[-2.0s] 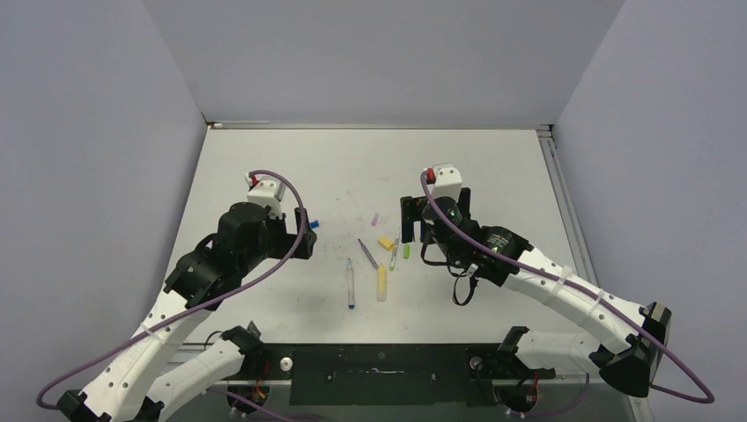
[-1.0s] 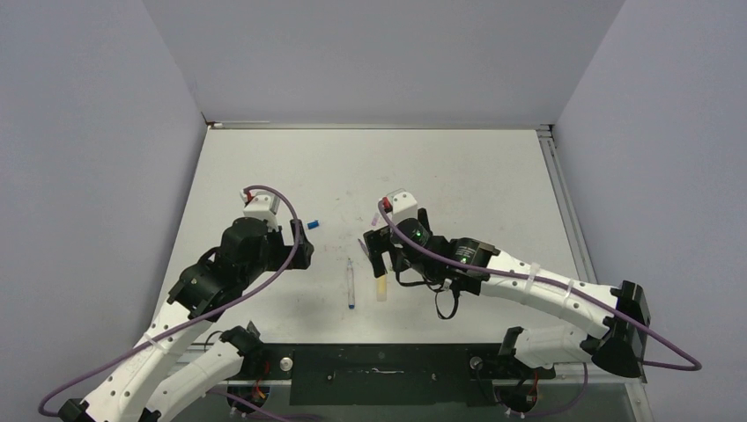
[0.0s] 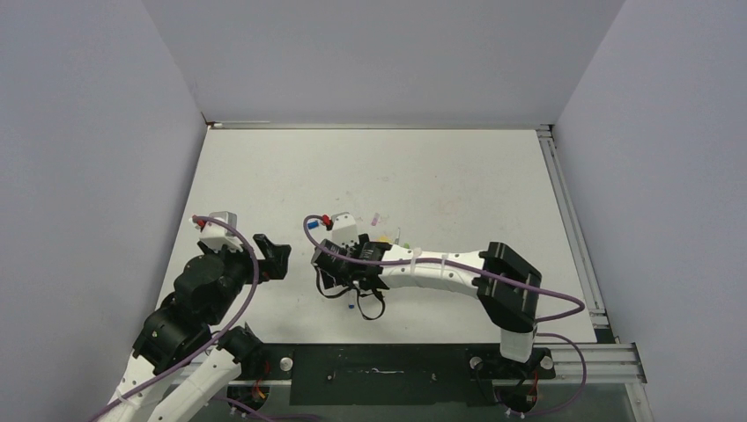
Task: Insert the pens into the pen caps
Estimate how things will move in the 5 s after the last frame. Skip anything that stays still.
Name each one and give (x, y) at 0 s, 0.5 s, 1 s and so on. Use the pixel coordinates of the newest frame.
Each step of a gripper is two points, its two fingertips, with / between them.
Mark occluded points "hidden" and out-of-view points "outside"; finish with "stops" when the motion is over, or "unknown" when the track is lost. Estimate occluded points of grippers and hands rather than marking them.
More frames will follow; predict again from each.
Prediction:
white marker with blue end: (350, 283) (350, 283) (350, 283) (350, 283) (351, 283) (356, 278) (380, 256) (382, 246) (362, 246) (351, 246) (340, 250)
robot's left gripper: (255, 247)/(289, 246) (254, 247)/(288, 246) (254, 246)/(288, 245) (254, 247)/(288, 246) (254, 247)/(288, 246) (260, 248)/(294, 248) (292, 253)/(320, 257) (335, 256)/(349, 265) (352, 250)/(355, 264) stops
robot's right gripper: (332, 276)/(356, 269) (341, 277)/(357, 273) (346, 269)/(358, 267) (345, 271)/(354, 269) (346, 270)/(349, 270) (351, 264)/(354, 263) (370, 240)/(373, 240) (376, 226)/(379, 225) (355, 228)/(357, 227) (342, 229)/(344, 228) (334, 232)/(335, 231)

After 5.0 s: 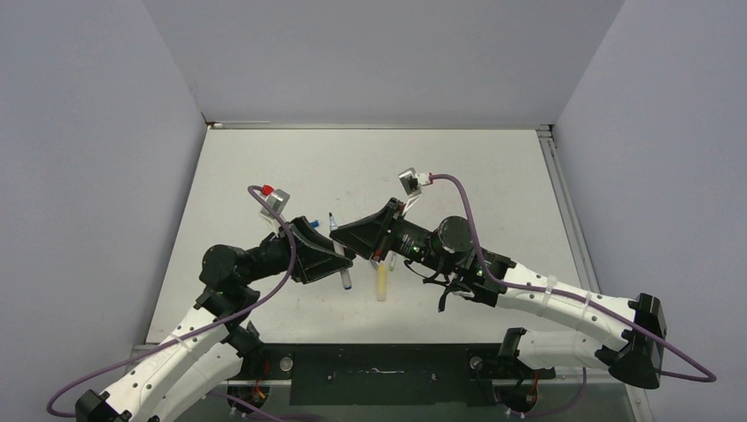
white marker with blue end: (340, 251) (339, 253) (332, 250) (309, 241) (280, 243) (267, 243) stops
robot's left gripper: (355, 255)/(353, 260) (356, 257)/(355, 258) (345, 251)/(346, 252) (314, 241)/(316, 242) (287, 242)/(290, 242) (274, 242)/(278, 242) stops
robot's right gripper: (333, 231)/(334, 230) (330, 235)/(331, 234) (333, 236)/(345, 228) (343, 220)/(367, 207) (336, 221)/(360, 202) (309, 230)/(327, 205) (305, 231)/(317, 209) (303, 234)/(311, 216) (301, 233)/(307, 219) (303, 234)/(307, 223) (306, 233)/(310, 224)

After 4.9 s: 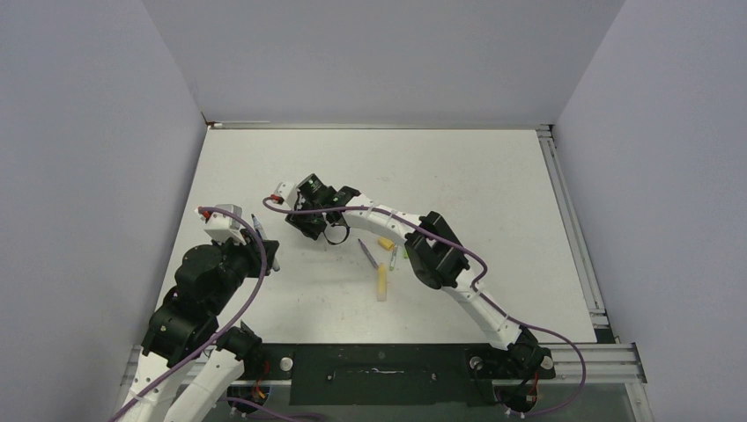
white marker with blue end: (265, 242) (265, 242) (270, 242) (289, 246) (312, 251) (330, 256) (340, 259) (337, 260) stops
blue pen cap: hidden hidden hidden hidden (360, 199) (374, 189) (357, 193) (336, 206) (327, 211) (326, 214) (324, 217)
robot's left gripper: (273, 241)/(276, 241) (274, 242)/(277, 242) (277, 242)/(281, 242) (296, 244)/(298, 245) (322, 252)/(324, 254) (346, 260)/(347, 261) (355, 263)/(355, 265) (353, 266)/(353, 268) stops
robot's right gripper: (305, 233)/(310, 224) (309, 231)/(311, 228) (319, 233)/(321, 230) (333, 214)/(335, 212) (356, 203)/(359, 200) (374, 192)/(376, 190) (351, 198)/(353, 196) (335, 209)/(337, 207) (326, 215)/(327, 212) (324, 216)/(326, 214) (323, 220)/(324, 218)

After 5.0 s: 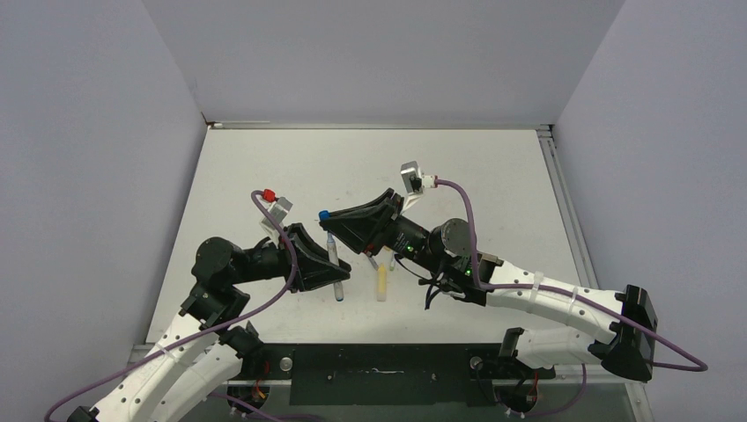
blue pen cap: (324, 217) (325, 220) (325, 227) (327, 227) (329, 224) (331, 227) hidden hidden (330, 230) hidden (341, 233)
robot's right gripper: (323, 220)/(325, 217) (323, 226)/(325, 224) (322, 231)/(323, 229) (323, 234)/(325, 230) (322, 256)/(333, 238) (337, 238)/(356, 217) (318, 228)/(333, 215) (315, 231)/(324, 224) (315, 234)/(319, 231) (318, 237)/(322, 233) (324, 239)/(327, 236)

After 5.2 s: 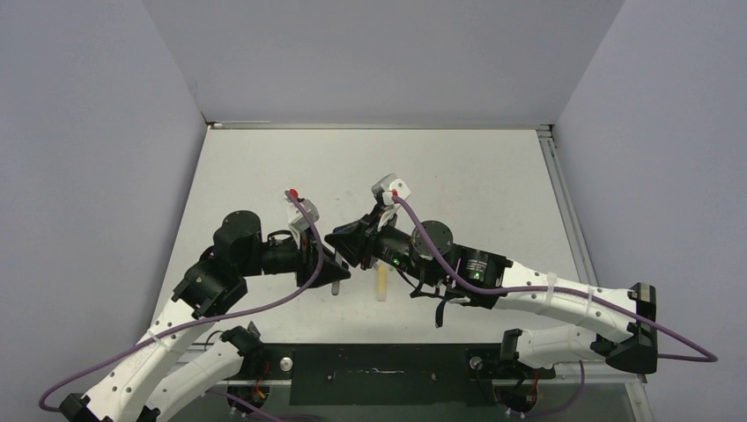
white marker with blue end: (338, 262) (338, 262) (338, 261) (338, 262) (337, 265) (336, 266) (335, 265) (331, 262) (324, 261) (319, 264) (317, 263)
blue pen cap: (341, 233) (341, 232) (343, 231) (343, 232) (340, 235) (338, 236) (335, 236) (330, 233) (324, 232) hidden hidden
robot's left gripper: (350, 267)/(351, 269) (351, 268)/(352, 270) (350, 264)/(351, 267) (351, 261)/(352, 263) (350, 265)/(351, 268) (348, 273)/(349, 275) (348, 268)/(349, 270) (342, 262)/(344, 264) (330, 266)/(333, 266) (319, 269)/(323, 269) (317, 267)/(320, 267)
robot's right gripper: (327, 240)/(331, 236) (330, 241)/(334, 238) (330, 238)/(333, 235) (331, 236)/(335, 233) (331, 237)/(335, 234) (324, 243)/(329, 240) (322, 248)/(339, 236) (343, 226)/(370, 212) (372, 226)/(399, 216) (377, 255)/(402, 243) (382, 272)/(405, 260)

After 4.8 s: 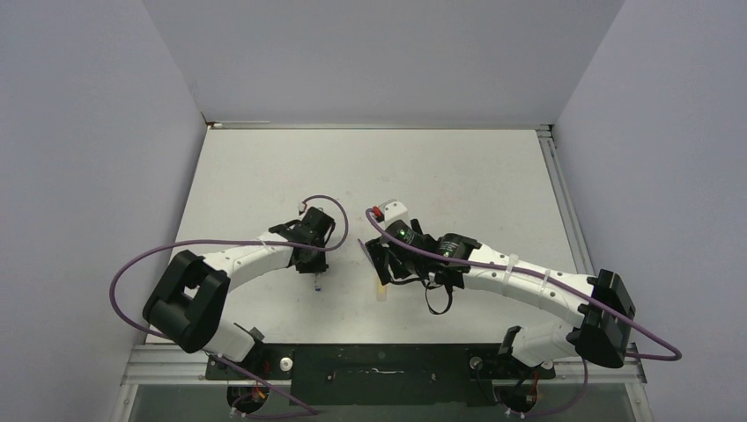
thin purple pen: (368, 253) (368, 253) (368, 253) (368, 253) hidden (368, 253) (368, 253) (368, 253) (368, 253) (367, 251) (364, 237)
robot's left gripper: (317, 271)/(320, 270) (314, 265)/(322, 265) (308, 266)/(325, 265) (305, 258)/(329, 257) (301, 238)/(329, 238) (294, 234)/(323, 236) (292, 245)/(320, 249) (292, 246)/(320, 249) (291, 245)/(320, 249) (294, 246)/(323, 251) (315, 246)/(339, 252)
robot's right gripper: (381, 268)/(404, 257) (383, 274)/(406, 263) (383, 274)/(406, 262) (378, 265)/(401, 254) (371, 258)/(387, 250) (363, 256)/(372, 251) (358, 251)/(366, 248) (358, 246)/(365, 243) (361, 246)/(363, 245) (361, 243)/(362, 242) (357, 222)/(359, 221)

